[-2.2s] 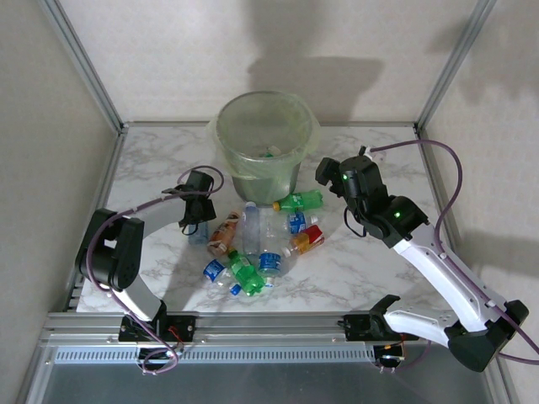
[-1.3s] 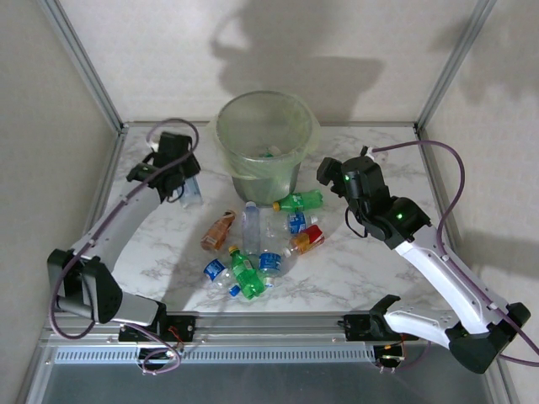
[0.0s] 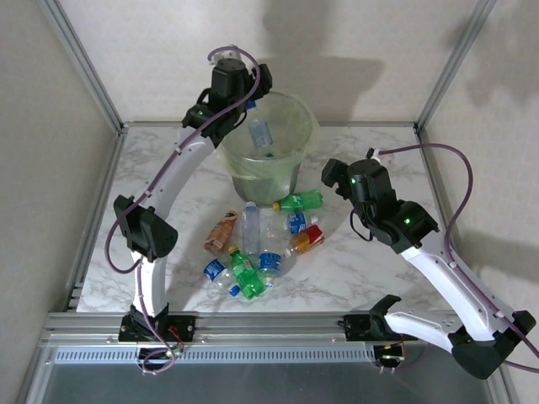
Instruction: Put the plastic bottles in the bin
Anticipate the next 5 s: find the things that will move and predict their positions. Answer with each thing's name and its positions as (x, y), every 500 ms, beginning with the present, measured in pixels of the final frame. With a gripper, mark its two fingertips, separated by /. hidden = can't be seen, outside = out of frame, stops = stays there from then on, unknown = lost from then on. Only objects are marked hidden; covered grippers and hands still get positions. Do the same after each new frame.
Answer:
bottle with red and gold label: (304, 241) (304, 241) (304, 241) (304, 241) (304, 241) (305, 242) (306, 242) (309, 242) (314, 242) (321, 238) (334, 206)
robot's left gripper: (237, 80)/(262, 71) (225, 87)/(255, 77) (170, 136)/(199, 120) (172, 175)/(194, 156) (180, 189)/(201, 171) (181, 189)/(202, 172) (183, 191)/(203, 173) (184, 193)/(203, 177) stops
robot's right gripper: (334, 166)/(364, 181) (332, 170)/(362, 185) (320, 201)/(346, 217) (305, 222)/(330, 239) (298, 230)/(324, 247) (295, 233)/(320, 249) (295, 236)/(319, 251) (302, 240)/(325, 254) (308, 242)/(327, 254) (314, 236)/(331, 247) (330, 207)/(348, 219)

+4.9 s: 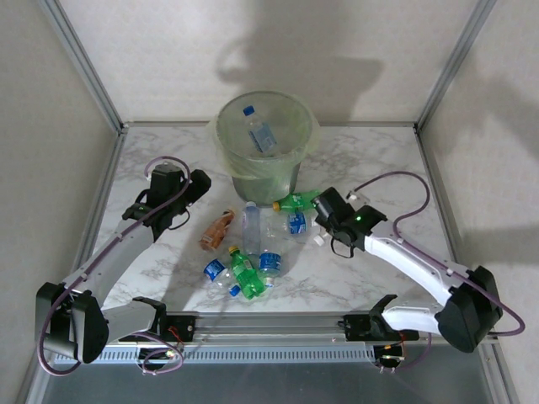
bottle with red and gold label: (334, 221) (333, 145) (288, 101) (282, 137) stops
brown coffee bottle: (216, 231) (216, 231) (216, 231) (216, 231) (217, 231) (218, 231) (218, 231) (217, 228) (211, 226) (207, 223) (204, 221)
robot's left gripper: (184, 196)/(203, 179) (184, 196)/(203, 179) (182, 193)/(201, 176) (179, 192)/(198, 174) (181, 201)/(202, 185) (193, 224)/(219, 212) (198, 233)/(227, 226) (197, 236)/(224, 231) (195, 231)/(219, 226) (191, 222)/(219, 215) (193, 222)/(217, 216)
robot's right gripper: (328, 217)/(345, 229) (324, 139)/(346, 149) (281, 95)/(305, 96) (278, 98)/(308, 96) (282, 103)/(313, 102) (299, 125)/(330, 129) (305, 158)/(334, 164) (307, 162)/(335, 170) (306, 166)/(333, 174) stops

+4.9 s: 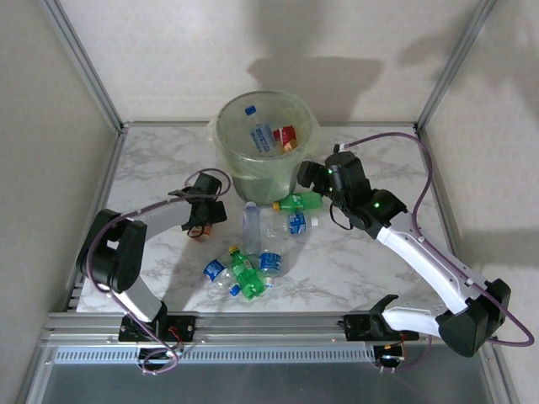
brown coffee bottle: (204, 221) (206, 221) (203, 215) (194, 149) (211, 96) (232, 117) (237, 142) (238, 148) stops
robot's left gripper: (192, 221)/(217, 215) (197, 221)/(215, 216) (194, 215)/(210, 210) (177, 144)/(193, 134) (214, 98)/(230, 88) (224, 111)/(243, 98) (215, 116)/(237, 100) (164, 153)/(186, 133) (169, 168)/(190, 150) (174, 175)/(194, 158) (176, 176)/(196, 159)
robot's right gripper: (306, 168)/(333, 177) (308, 170)/(334, 179) (308, 170)/(335, 179) (294, 170)/(320, 175) (301, 166)/(327, 171) (304, 166)/(330, 172) (302, 167)/(329, 172) (282, 183)/(309, 185) (267, 237)/(294, 238) (261, 252)/(288, 255) (264, 260)/(288, 262)

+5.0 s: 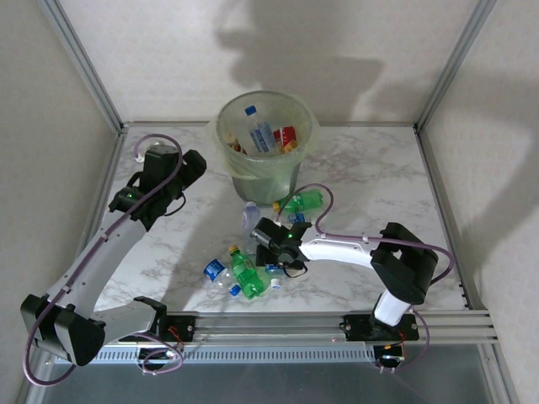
clear bottle with white cap and blue label: (273, 258) (274, 255) (257, 235) (255, 201) (279, 145) (292, 116) (277, 129) (263, 142) (257, 147) stops
robot's left gripper: (176, 176)/(196, 159) (176, 176)/(196, 159) (173, 151)/(195, 133) (202, 138)/(220, 125) (202, 144)/(219, 131) (200, 148)/(218, 135) (194, 155)/(214, 140) (184, 189)/(204, 170) (178, 242)/(195, 222) (189, 266)/(207, 246) (197, 269)/(213, 250)
robot's right gripper: (264, 260)/(288, 262) (266, 258)/(285, 259) (245, 237)/(265, 235) (240, 206)/(261, 200) (271, 137)/(296, 137) (279, 109)/(301, 111) (281, 107)/(309, 107) (283, 111)/(313, 111) (281, 162)/(309, 158) (282, 187)/(308, 185) (280, 189)/(305, 187)

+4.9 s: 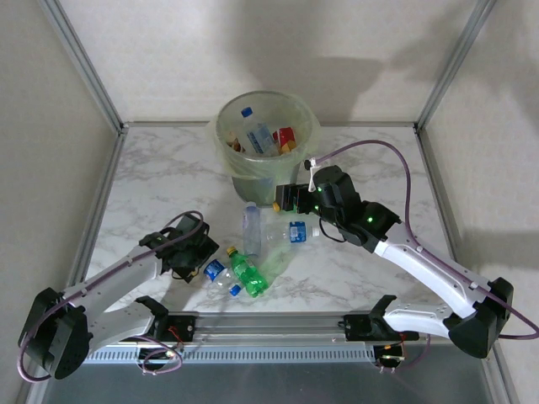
Pepsi bottle with blue cap: (220, 275) (219, 274) (221, 253) (234, 211) (258, 180) (269, 172) (271, 172) (272, 170) (281, 155) (286, 121) (286, 110)
robot's left gripper: (195, 269)/(212, 250) (200, 267)/(213, 251) (201, 252)/(213, 238) (219, 179)/(232, 168) (254, 149)/(265, 143) (267, 148)/(272, 145) (271, 145)/(273, 143) (272, 143)/(273, 141) (269, 137)/(275, 132) (183, 115)/(197, 98) (182, 177)/(198, 161)
robot's right gripper: (280, 189)/(306, 186) (277, 192)/(303, 189) (272, 189)/(297, 186) (255, 192)/(279, 186) (256, 192)/(278, 184) (257, 183)/(273, 176) (257, 183)/(269, 175) (259, 179)/(267, 173) (263, 172)/(272, 169) (280, 108)/(295, 110) (277, 105)/(294, 106)

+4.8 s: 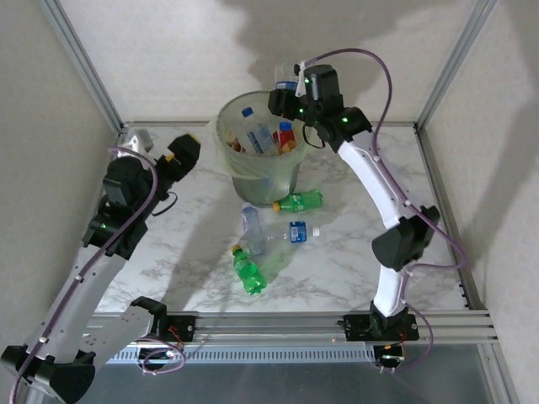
Pepsi bottle with blue cap: (286, 95) (285, 132) (269, 142) stops
slim clear bluish bottle: (253, 230) (253, 230) (253, 230) (253, 230) (253, 230) (253, 230) (252, 230) (253, 230) (253, 227) (248, 218) (240, 207)
robot's left gripper: (176, 154)/(194, 137) (183, 187)/(198, 170) (206, 202)/(219, 188) (224, 221)/(240, 209) (236, 222)/(256, 214) (240, 223)/(260, 216) (242, 225)/(258, 220) (243, 223)/(257, 219) (246, 214)/(259, 207) (235, 203)/(245, 193) (230, 197)/(236, 186)
robot's right gripper: (274, 99)/(291, 100) (278, 107)/(305, 108) (266, 105)/(295, 104) (278, 154)/(307, 150) (288, 182)/(315, 181) (289, 185)/(315, 186) (290, 186)/(316, 187) (290, 186)/(316, 187) (288, 186)/(314, 187) (275, 189)/(303, 186) (251, 204)/(273, 200)

